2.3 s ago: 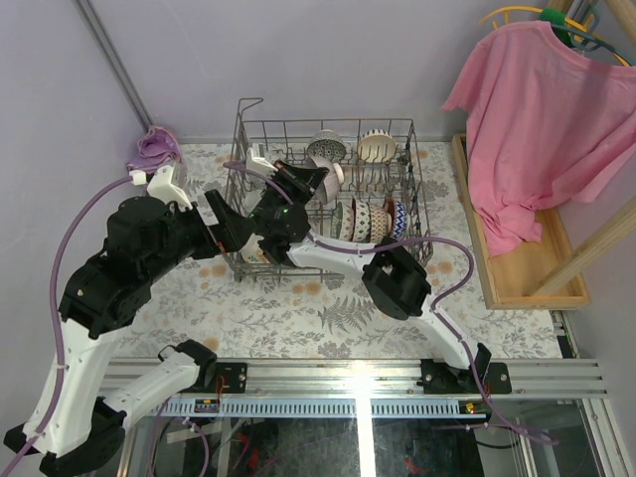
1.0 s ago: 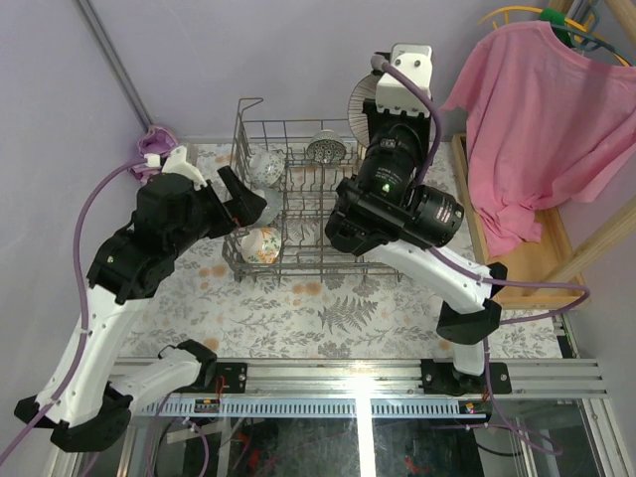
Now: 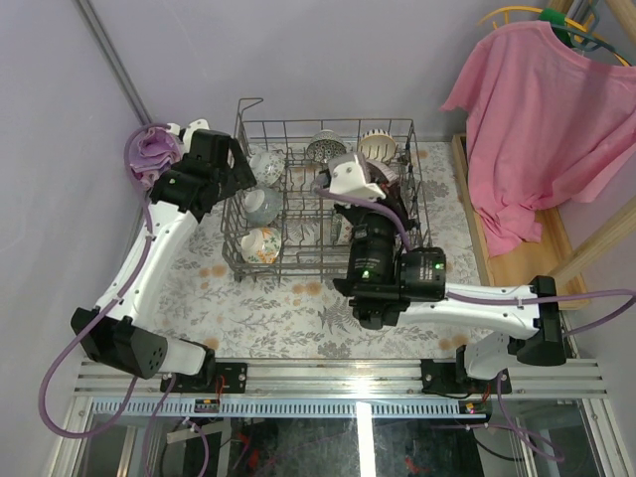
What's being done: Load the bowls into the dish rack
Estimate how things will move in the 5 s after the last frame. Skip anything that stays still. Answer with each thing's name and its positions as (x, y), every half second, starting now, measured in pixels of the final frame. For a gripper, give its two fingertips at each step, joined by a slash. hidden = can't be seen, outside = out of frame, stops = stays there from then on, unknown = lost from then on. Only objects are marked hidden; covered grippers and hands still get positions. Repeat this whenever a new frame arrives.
pink striped bowl: (371, 187) (342, 193) (325, 204) (324, 211) (326, 209) (329, 208) (334, 211) (337, 217) (342, 220) stops
wire dish rack: (326, 197) (326, 197) (326, 197) (326, 197) (325, 198) (323, 201) (324, 206) (330, 209) stops
left gripper: (254, 183)/(235, 145) (254, 182)/(234, 143) (253, 185)/(233, 145) (244, 192)/(224, 154) (235, 199)/(214, 162) (230, 209)/(208, 176) (232, 222)/(208, 195) (240, 226)/(212, 199) (241, 229)/(212, 201) (245, 234)/(217, 205) (246, 240)/(221, 208)
right gripper: (383, 189)/(391, 192) (358, 200)/(365, 198) (339, 214)/(345, 209) (334, 219)/(341, 215) (333, 212)/(341, 208) (333, 210)/(340, 205) (336, 206)/(338, 204) (345, 202)/(338, 209) stops

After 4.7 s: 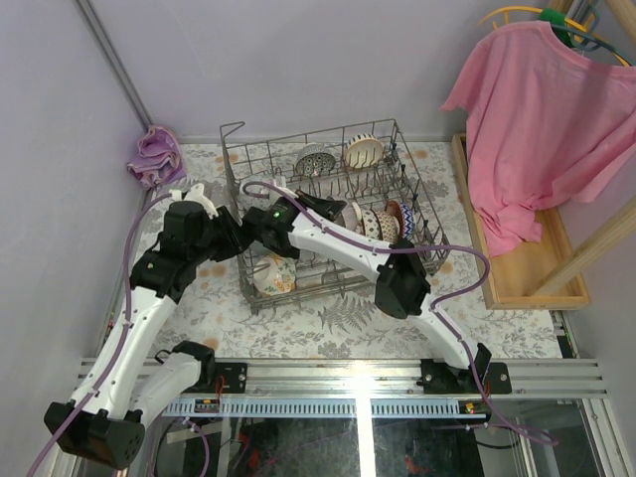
pink striped bowl: (346, 220) (347, 221) (347, 221) (346, 221) (344, 222) (344, 222) (343, 221) (342, 220) (340, 220) (336, 220) (316, 238)
left gripper: (248, 238)/(223, 208) (245, 241)/(219, 209) (242, 233)/(207, 202) (234, 220)/(185, 197) (234, 220)/(186, 196) (234, 221)/(189, 197) stops
right gripper: (346, 204)/(339, 211) (343, 205)/(336, 213) (343, 204)/(336, 212) (341, 204)/(334, 212) (339, 205)/(332, 214) (339, 205)/(332, 214) (339, 205)/(332, 214) (339, 206)/(332, 214) (338, 208)/(331, 215) (337, 213)/(329, 219) (314, 233)/(307, 240)

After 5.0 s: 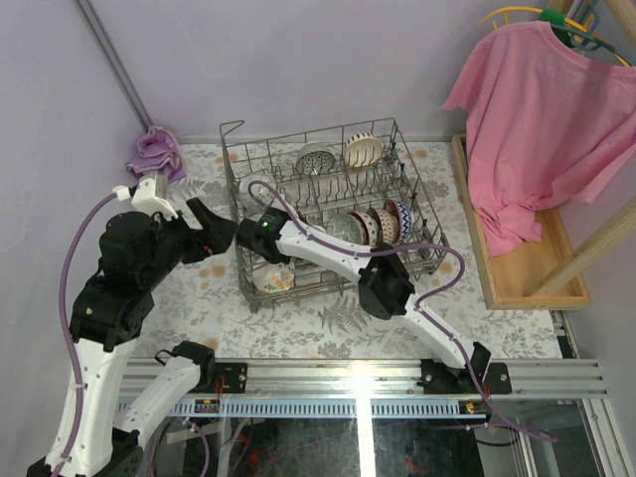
left gripper: (237, 225)/(193, 200) (238, 222)/(193, 196) (238, 218)/(194, 191) (239, 215)/(195, 187) (240, 213)/(195, 184) (242, 212)/(199, 183) (244, 212)/(203, 181) (246, 212)/(206, 180) (251, 212)/(213, 178) (283, 220)/(256, 180) (327, 232)/(315, 201)
right gripper: (312, 235)/(305, 241) (313, 241)/(305, 246) (314, 246)/(305, 250) (319, 243)/(308, 247) (328, 237)/(316, 241) (335, 236)/(321, 240) (338, 237)/(322, 240) (341, 237)/(323, 241) (348, 231)/(328, 237) (380, 222)/(359, 224) (411, 222)/(408, 189)

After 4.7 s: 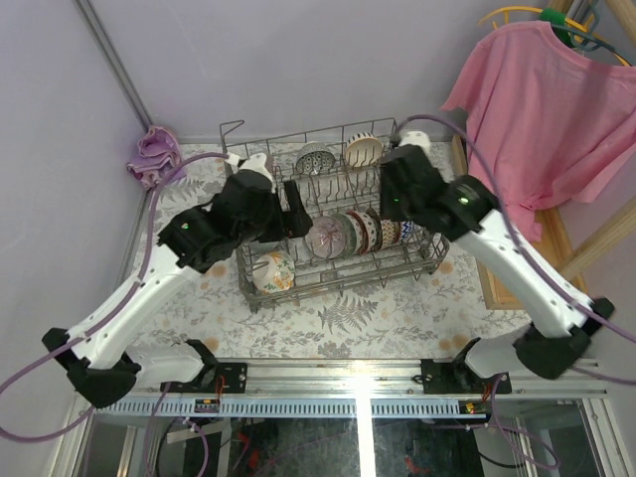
left gripper: (309, 227)/(290, 183) (339, 233)/(331, 211) (350, 225)/(345, 215) (350, 225)/(345, 216) (352, 227)/(347, 218) (354, 230)/(349, 220) (355, 232)/(351, 221) (355, 232)/(350, 221) (350, 232)/(343, 219) (345, 232)/(337, 218) (344, 232)/(335, 217)
right gripper: (403, 219)/(384, 217) (414, 225)/(421, 176) (409, 233)/(418, 184) (407, 236)/(416, 189) stops

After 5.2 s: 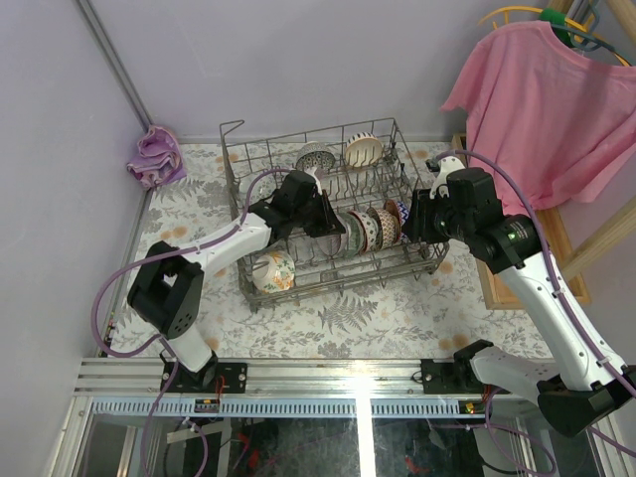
pink striped bowl: (327, 238) (331, 237) (340, 236) (344, 227) (343, 220) (338, 222) (332, 228) (327, 241) stops
left gripper: (345, 232)/(336, 217) (348, 232)/(339, 219) (353, 233)/(344, 220) (353, 226)/(344, 214) (351, 221)/(342, 210) (345, 221)/(336, 210) (339, 226)/(332, 216) (336, 239)/(329, 228) (335, 242)/(329, 231) (337, 243)/(329, 228) (346, 238)/(337, 222)

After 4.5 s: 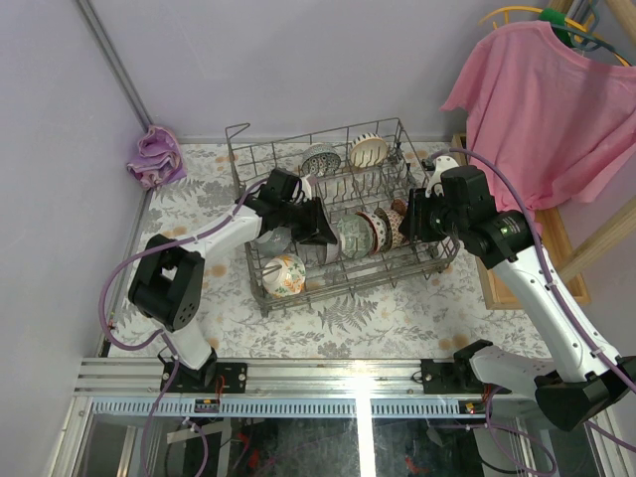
left gripper: (337, 243)/(329, 228) (347, 238)/(337, 222) (357, 232)/(346, 216) (367, 227)/(354, 210) (367, 222)/(356, 212) (369, 222)/(358, 214) (370, 222)/(359, 217) (370, 224)/(360, 219) (371, 225)/(361, 220) (370, 227)/(361, 221) (369, 230)/(360, 223)

